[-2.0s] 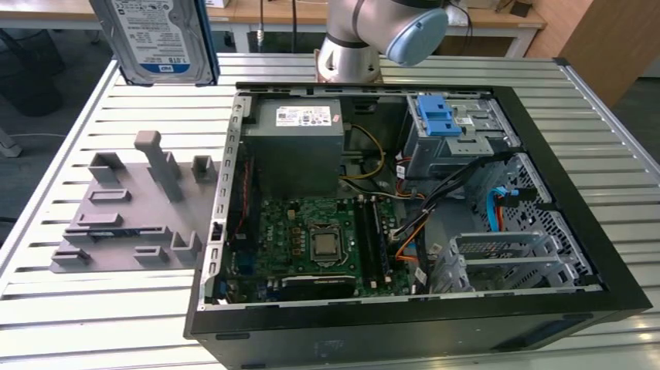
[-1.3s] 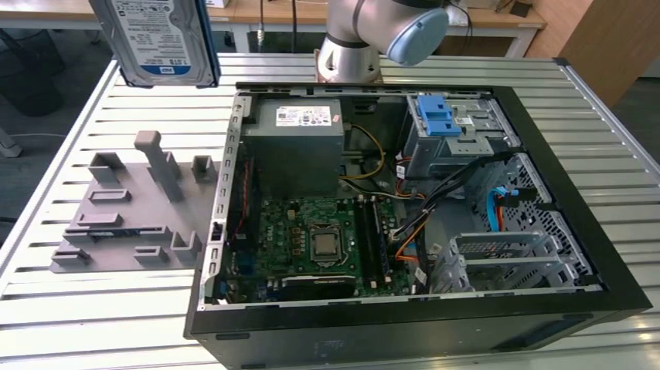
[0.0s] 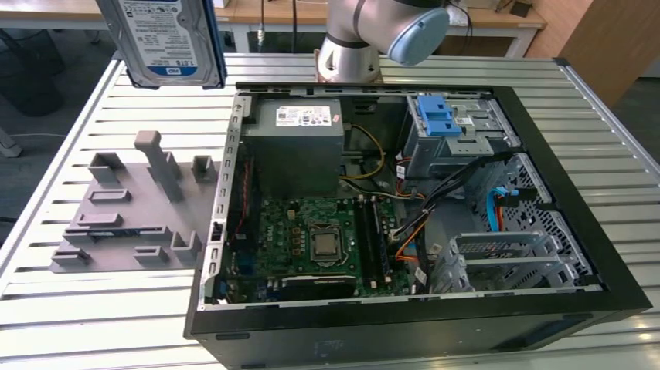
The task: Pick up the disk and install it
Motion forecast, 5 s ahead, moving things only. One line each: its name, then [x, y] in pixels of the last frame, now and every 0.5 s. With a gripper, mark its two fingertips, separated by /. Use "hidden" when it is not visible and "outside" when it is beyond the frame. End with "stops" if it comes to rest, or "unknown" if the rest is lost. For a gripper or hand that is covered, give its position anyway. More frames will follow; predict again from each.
hard drive in blue caddy: [164, 28] [163, 30] [165, 32] [171, 34] [178, 35] [187, 35] [195, 35] [201, 37] [203, 41] [201, 48] [213, 51]
gripper: outside outside outside/[112, 2] outside/[120, 3] outside/[132, 4] outside/[142, 4] outside/[152, 5] outside/[160, 6] outside/[160, 10] [165, 6]/[158, 19] [174, 9]/[168, 23]

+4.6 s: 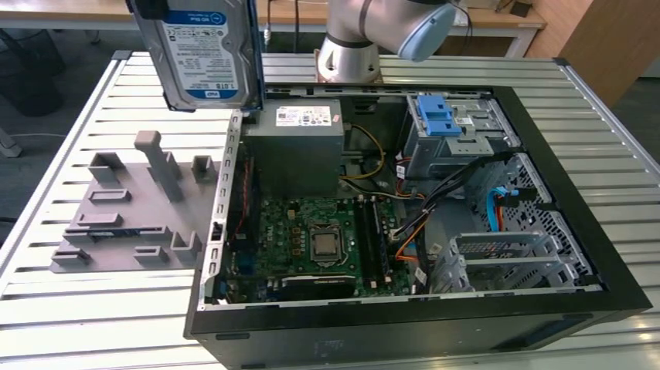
hard drive in blue caddy: [201, 49] [217, 51] [232, 53] [251, 54] [273, 55] [287, 57] [298, 58] [301, 62] [313, 63] [328, 64] [345, 64]
gripper: [166, 6]/[159, 20] [177, 10]/[171, 23] [196, 11]/[191, 25] [217, 13]/[213, 27] [240, 14]/[237, 28] [259, 15]/[257, 29] [266, 17]/[265, 31] [269, 21]/[268, 35] [279, 23]/[278, 37] [295, 23]/[295, 38] [314, 24]/[315, 38]

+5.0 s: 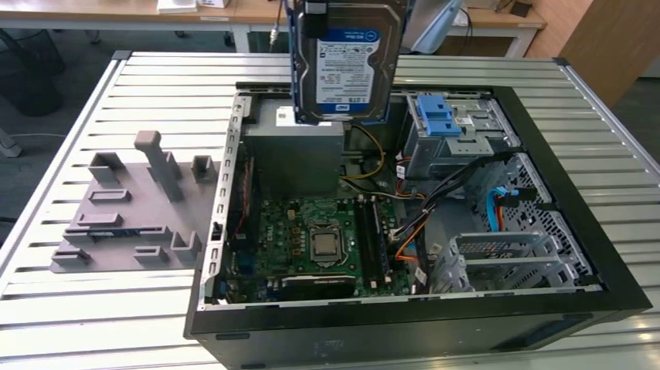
hard drive in blue caddy: [345, 64] [364, 64] [381, 65] [385, 67] [387, 71] [389, 75] [389, 75] [389, 76] [389, 76] [390, 78] [392, 85]
gripper: [314, 24]/[315, 38] [335, 24]/[337, 38] [350, 24]/[353, 38] [353, 27]/[355, 41] [354, 31]/[356, 46] [355, 35]/[357, 49] [355, 35]/[357, 50] [355, 35]/[357, 50] [355, 35]/[357, 50] [355, 37]/[358, 52] [357, 44]/[359, 60]

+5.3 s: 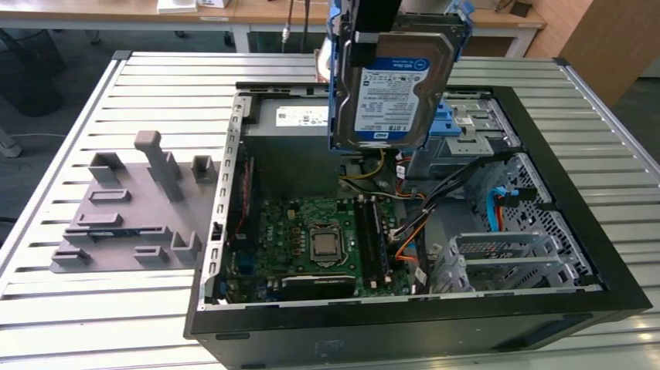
hard drive in blue caddy: [393, 89] [395, 94] [400, 96] [408, 99] [411, 110] [415, 121] [417, 129] [418, 132] stops
gripper: [358, 48]/[360, 64] [359, 54]/[362, 71] [368, 55]/[372, 72] [372, 56]/[375, 73] [374, 65]/[377, 83] [377, 81]/[381, 101] [379, 90]/[383, 111] stops

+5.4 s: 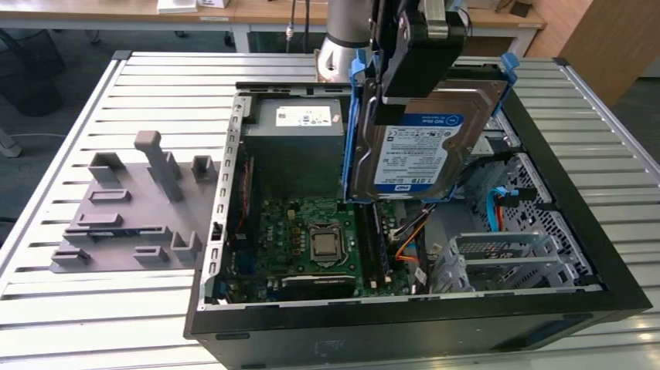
hard drive in blue caddy: [422, 141] [424, 141] [427, 142] [430, 143] [434, 147] [437, 156] [443, 162] [446, 166] stops
gripper: [381, 98]/[386, 120] [383, 99]/[388, 121] [390, 100]/[395, 122] [391, 100]/[396, 122] [393, 106]/[398, 129] [397, 113]/[402, 137] [404, 119]/[410, 143] [406, 125]/[412, 150] stops

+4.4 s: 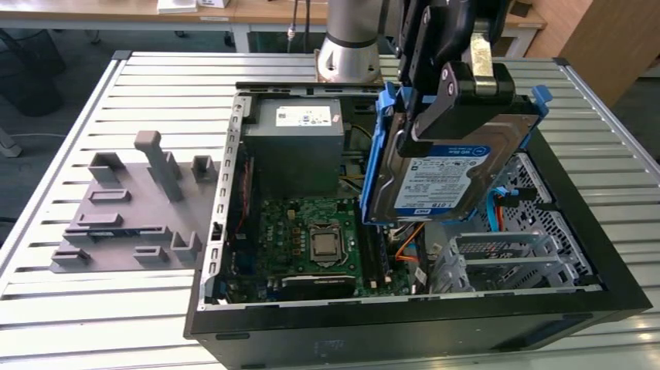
hard drive in blue caddy: [447, 169] [449, 169] [453, 170] [458, 173] [468, 178] [478, 180] [483, 181] [487, 181] [492, 182] [497, 182] [501, 183]
gripper: [406, 126]/[412, 151] [406, 126]/[412, 151] [415, 126]/[421, 151] [418, 130]/[425, 155] [425, 136]/[432, 162] [440, 139]/[448, 165] [445, 140]/[454, 165] [446, 140]/[454, 165] [446, 140]/[454, 165] [451, 140]/[460, 166] [460, 141]/[470, 166]

